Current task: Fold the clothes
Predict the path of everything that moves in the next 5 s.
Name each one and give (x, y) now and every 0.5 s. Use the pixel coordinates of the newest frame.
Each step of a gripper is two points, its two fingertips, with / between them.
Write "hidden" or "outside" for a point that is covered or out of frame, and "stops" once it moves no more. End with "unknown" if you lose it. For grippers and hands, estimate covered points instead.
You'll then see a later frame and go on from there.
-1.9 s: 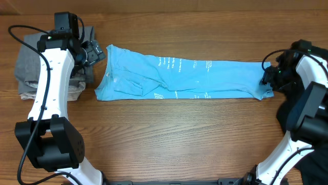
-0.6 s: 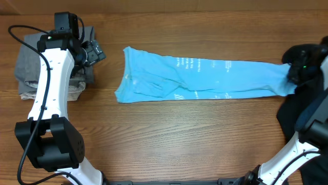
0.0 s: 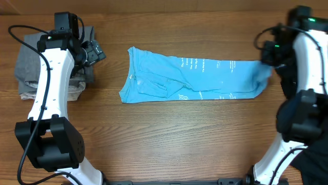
light blue printed T-shirt: (190, 78) (180, 78) (177, 78) stops
robot's right gripper: (260, 63)/(261, 63) (216, 62)/(216, 62) (192, 71)/(192, 71) (181, 73)/(193, 72) (199, 72)/(205, 72) (203, 92)/(203, 92) (202, 91)/(202, 91) (200, 84)/(200, 84) (196, 65)/(196, 65) (201, 70)/(209, 74) (190, 77)/(201, 88)

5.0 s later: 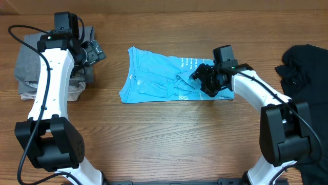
robot's right gripper: (190, 77)/(201, 88) (190, 74)/(199, 84) (194, 80)/(198, 85) (192, 72)/(192, 72) (189, 59)/(192, 62) (188, 48)/(193, 52) (201, 73)/(201, 73) (195, 81)/(196, 81) (190, 79)/(190, 79) (187, 72)/(188, 72) (182, 57)/(186, 57)

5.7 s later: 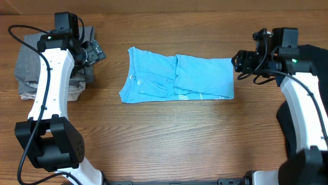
light blue printed T-shirt: (176, 78) (176, 78) (176, 78) (191, 78) (211, 78) (212, 77) (202, 76) (197, 76) (196, 77) stops
robot's right gripper: (232, 62)/(248, 63) (228, 71)/(243, 72) (225, 80)/(235, 80) (229, 81)/(230, 81) (264, 78)/(264, 78) (251, 59)/(251, 59) (214, 59)/(214, 59) (194, 63)/(194, 63) (169, 73)/(180, 71) (187, 68)/(197, 68) (209, 72)/(209, 72)

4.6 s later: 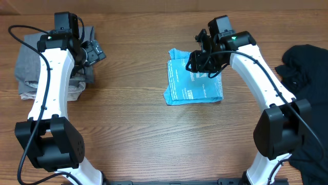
robot's left gripper: (78, 70)/(100, 56) (78, 70)/(100, 56) (78, 70)/(100, 56) (78, 70)/(100, 56) (78, 70)/(100, 56) (78, 70)/(100, 56) (78, 70)/(100, 56) (78, 70)/(100, 56) (118, 75)/(141, 65) (162, 81)/(186, 78) (160, 88)/(183, 87)
robot's right gripper: (187, 69)/(197, 69) (213, 75)/(213, 75) (211, 95)/(211, 95) (211, 62)/(211, 62) (213, 60)/(214, 60) (214, 56)/(218, 56) (264, 45)/(289, 56) (264, 48)/(288, 59) stops

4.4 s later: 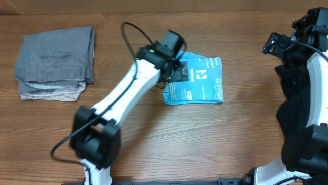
light blue printed T-shirt: (194, 78) (193, 79) (191, 80) (189, 81) (187, 82) (185, 84) (183, 86) (183, 86) (184, 87) (173, 81) (131, 61)
robot's left gripper: (158, 78)/(183, 75) (160, 89)/(182, 88) (166, 89)/(179, 89) (160, 89)/(177, 90) (163, 92)/(175, 92) (155, 97)/(171, 97) (148, 97)/(170, 96) (151, 106)/(173, 104) (164, 104)/(165, 104) (152, 82)/(153, 82) (119, 44)/(120, 44)

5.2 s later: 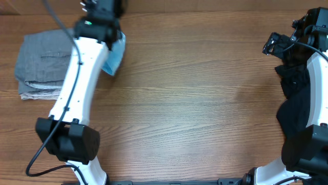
light blue printed T-shirt: (107, 50) (46, 27) (39, 29) (33, 31) (31, 32) (38, 32) (47, 36) (56, 40) (61, 44) (58, 48) (57, 50)
robot's left gripper: (100, 32)/(100, 32) (18, 14)/(18, 13) (6, 30)/(7, 29) (18, 23)/(18, 22) (12, 11)/(12, 10) (36, 19)/(36, 18) (44, 14)/(45, 13) (64, 52)/(64, 51) (50, 67)/(51, 66) (42, 66)/(53, 51) (56, 55)/(56, 55)

